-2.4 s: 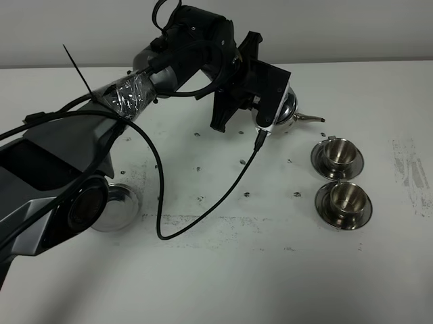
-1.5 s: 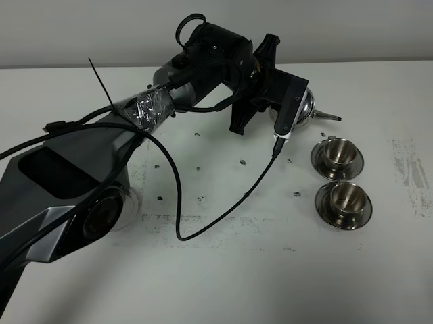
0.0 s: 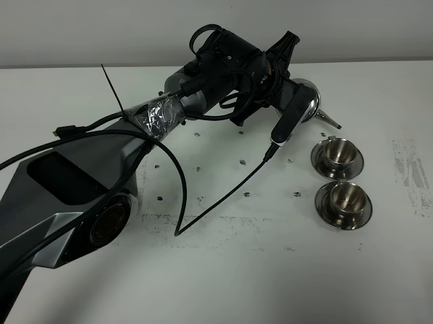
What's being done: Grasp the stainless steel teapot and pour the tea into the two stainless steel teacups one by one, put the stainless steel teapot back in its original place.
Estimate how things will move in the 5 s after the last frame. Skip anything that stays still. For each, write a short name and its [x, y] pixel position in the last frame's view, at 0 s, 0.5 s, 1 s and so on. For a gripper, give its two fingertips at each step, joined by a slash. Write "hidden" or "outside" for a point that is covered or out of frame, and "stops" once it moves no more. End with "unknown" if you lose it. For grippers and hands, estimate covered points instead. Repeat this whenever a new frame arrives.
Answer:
stainless steel teapot: [299, 102] [302, 101] [306, 101] [307, 100] stops
black robot gripper: [280, 87]/[277, 92] [285, 85]/[281, 89] [290, 82]/[286, 86] [292, 81]/[288, 84] [295, 79]/[290, 82] stops

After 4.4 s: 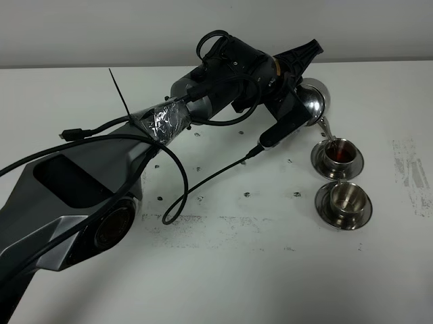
stainless steel teapot: [309, 102] [309, 102] [309, 102] [309, 102] [309, 102] [312, 101] [312, 101] [308, 71] [292, 80] [276, 96] [274, 118]
black robot gripper: [297, 81]/[292, 84] [297, 81]/[292, 84] [297, 81]/[292, 84] [297, 81]/[292, 84] [297, 81]/[292, 84] [298, 80]/[293, 84] [294, 83]/[290, 87] [278, 67]/[278, 73] [261, 86]/[263, 91] [247, 109]/[250, 114] [246, 127]/[249, 132]

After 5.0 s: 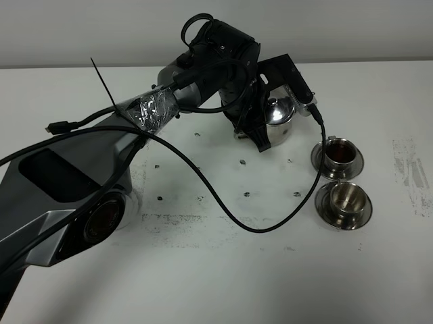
stainless steel teapot: [274, 119] [275, 112] [278, 112] [283, 107] [281, 97] [269, 109] [258, 136] [259, 149] [274, 158] [277, 159] [279, 157]
black robot gripper: [246, 128]/[249, 132] [245, 122]/[248, 126] [247, 124]/[250, 128] [250, 121]/[253, 126] [247, 112]/[250, 117] [237, 122]/[240, 127] [228, 142]/[230, 148] [228, 143]/[227, 149] [243, 147]/[241, 153] [246, 148]/[244, 154] [249, 145]/[247, 151]

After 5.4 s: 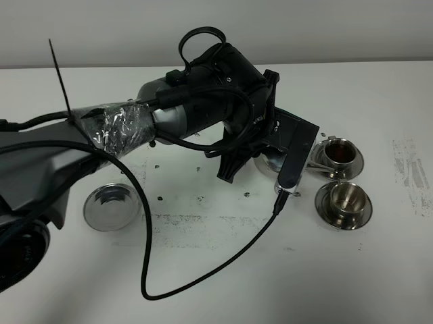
stainless steel teapot: [282, 154] [296, 158] [294, 156] [296, 155] [303, 153] [307, 150] [310, 147] [314, 143] stops
black robot gripper: [253, 142]/[251, 148] [268, 144]/[265, 150] [267, 141]/[264, 146] [270, 138]/[267, 143] [278, 135]/[275, 140] [284, 131]/[280, 136] [288, 127]/[284, 131] [293, 123]/[288, 127] [295, 123]/[290, 127] [296, 122]/[291, 126] [297, 119]/[291, 123]

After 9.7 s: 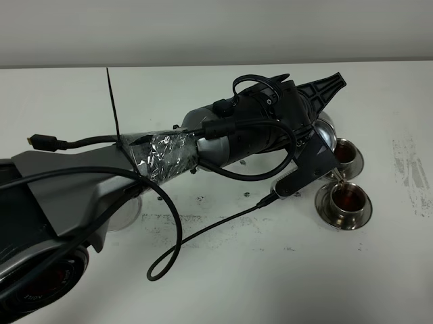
stainless steel teapot: [313, 138] [312, 138] [312, 138] [316, 130] [321, 121] [316, 114] [287, 150] [273, 171] [269, 167] [215, 145] [156, 152]
black robot gripper: [300, 115]/[295, 118] [300, 115]/[295, 118] [300, 115]/[295, 118] [297, 114]/[293, 119] [293, 114]/[292, 119] [282, 118]/[283, 125] [256, 161]/[260, 166] [244, 181]/[247, 187] [238, 177]/[242, 182] [186, 157]/[190, 162] [131, 164]/[135, 169]

